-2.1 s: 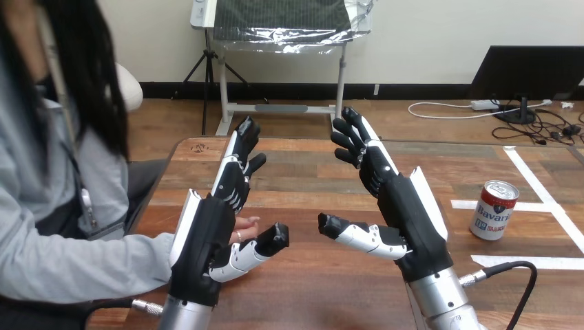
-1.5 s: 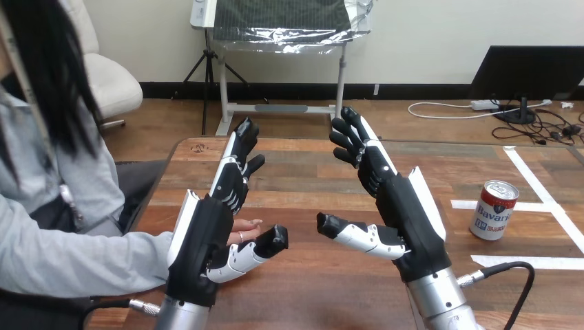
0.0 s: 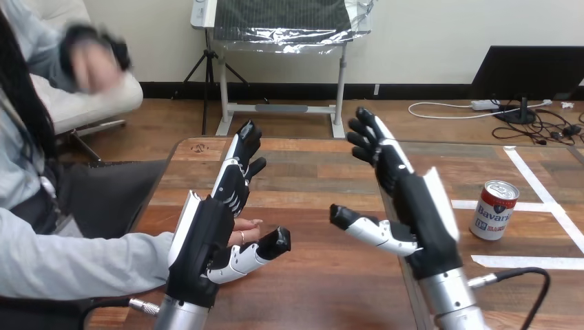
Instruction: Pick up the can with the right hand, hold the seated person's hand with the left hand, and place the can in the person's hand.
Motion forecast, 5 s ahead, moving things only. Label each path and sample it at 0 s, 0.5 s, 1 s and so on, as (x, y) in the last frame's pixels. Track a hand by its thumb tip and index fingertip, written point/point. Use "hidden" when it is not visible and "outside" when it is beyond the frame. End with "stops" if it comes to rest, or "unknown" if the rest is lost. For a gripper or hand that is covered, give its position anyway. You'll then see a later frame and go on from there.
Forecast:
right robot hand: (333, 211)/(360, 110) (360, 184)/(396, 87) (388, 156)/(432, 64) (415, 128)/(467, 41) (431, 122)/(484, 46) (442, 118)/(485, 55) (475, 92)/(502, 58) (453, 83)/(482, 77) (433, 96)/(462, 75) (440, 100)/(476, 49) (454, 99)/(506, 38)

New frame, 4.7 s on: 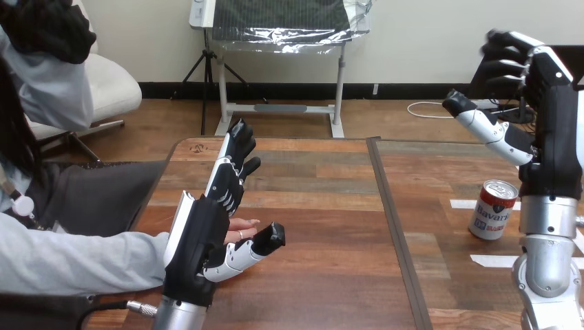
right robot hand: (448, 97)/(489, 36) (458, 101)/(517, 40) (468, 105)/(545, 45) (475, 111)/(561, 54) (476, 121)/(561, 72) (475, 129)/(555, 89) (472, 138)/(546, 104) (470, 149)/(539, 121) (467, 158)/(536, 133) (465, 166)/(533, 143) (462, 173)/(530, 153)

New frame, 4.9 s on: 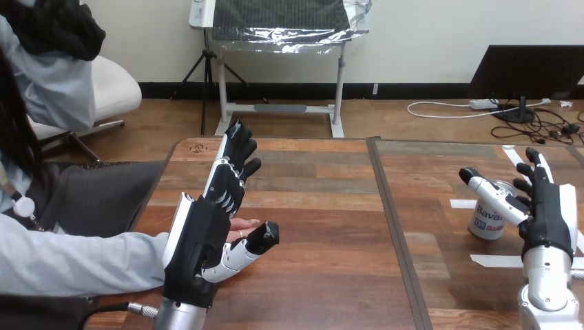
red and white Bavaria can: (494, 211) (490, 211) (486, 211) (483, 210) (483, 210) (479, 210) (475, 210) stops
right robot hand: (463, 172)/(531, 151) (460, 177)/(527, 159) (458, 181)/(523, 166) (453, 185)/(517, 170) (448, 187)/(513, 170) (446, 189)/(510, 172) (444, 191)/(507, 174) (443, 193)/(506, 176) (447, 199)/(504, 182) (451, 204)/(502, 188) (455, 207)/(497, 195)

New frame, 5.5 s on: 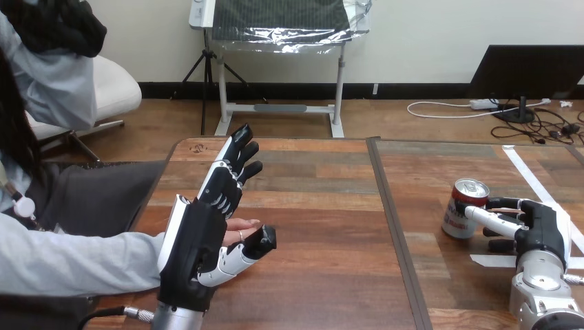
right robot hand: (458, 207)/(488, 202) (462, 206)/(491, 201) (463, 205)/(493, 201) (463, 204)/(494, 200) (462, 204)/(494, 199) (461, 203)/(493, 198) (461, 197)/(492, 191) (461, 192)/(491, 185) (463, 194)/(494, 186) (466, 199)/(497, 187) (469, 201)/(501, 187)

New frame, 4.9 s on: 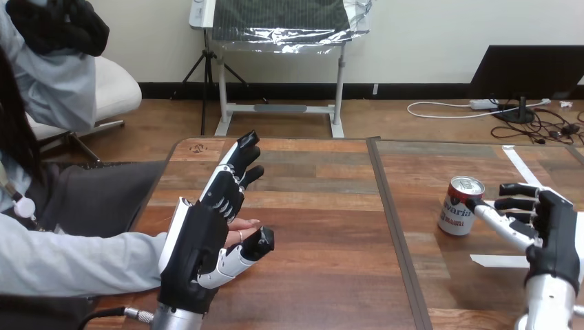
left robot hand: (267, 235)/(254, 134) (270, 233)/(256, 132) (271, 233)/(258, 133) (271, 233)/(256, 132) (270, 233)/(256, 132) (272, 233)/(257, 133) (274, 235)/(260, 133) (278, 237)/(262, 133) stops
right robot hand: (468, 202)/(500, 189) (471, 196)/(506, 180) (467, 191)/(515, 163) (454, 189)/(527, 154) (451, 182)/(530, 153) (449, 177)/(527, 149) (447, 173)/(524, 147) (445, 170)/(521, 145) (439, 174)/(513, 149) (433, 179)/(504, 155) (428, 185)/(497, 162)

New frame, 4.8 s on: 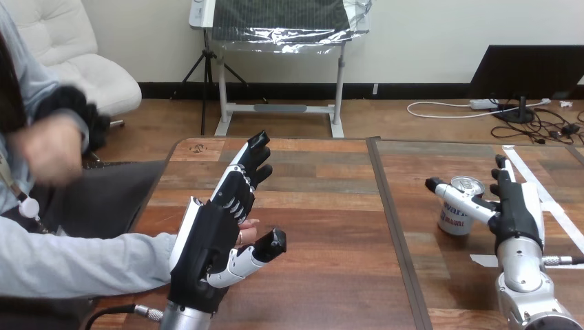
left robot hand: (280, 237)/(265, 134) (281, 237)/(266, 134) (281, 238)/(266, 135) (282, 239)/(268, 136) (283, 240)/(270, 137) (283, 240)/(272, 137) (284, 240)/(274, 138) (284, 241)/(275, 139) (284, 241)/(275, 140) stops
right robot hand: (429, 182)/(499, 159) (426, 189)/(495, 166) (423, 196)/(491, 174) (426, 195)/(492, 174) (428, 194)/(493, 174) (434, 203)/(488, 180) (438, 209)/(482, 185) (439, 206)/(476, 187) stops
human hand on the left: (13, 144)/(36, 179) (62, 191)/(81, 207) (110, 238)/(125, 236) outside outside outside outside outside outside outside outside

